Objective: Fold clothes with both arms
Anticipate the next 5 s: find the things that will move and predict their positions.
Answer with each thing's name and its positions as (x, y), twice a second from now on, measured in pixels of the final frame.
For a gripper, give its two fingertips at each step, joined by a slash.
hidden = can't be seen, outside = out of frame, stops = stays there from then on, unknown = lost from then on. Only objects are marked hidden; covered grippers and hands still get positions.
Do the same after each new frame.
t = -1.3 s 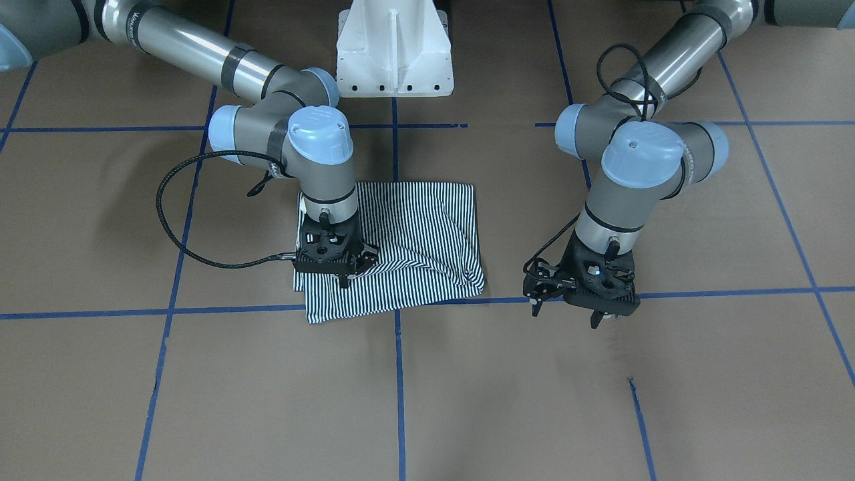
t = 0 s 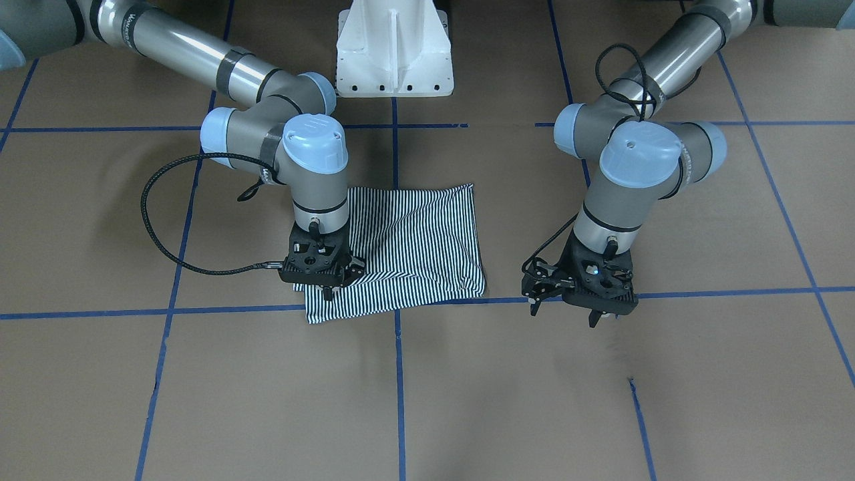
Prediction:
robot's left gripper: (589, 323)/(535, 312) (586, 316)/(532, 305) (638, 282)/(581, 266) (797, 259)/(732, 239) outside/(845, 218) outside outside outside outside outside outside
robot's right gripper: (332, 298)/(330, 298) (337, 303)/(303, 303) (255, 252)/(190, 257) (56, 209)/outside outside outside outside outside outside stops

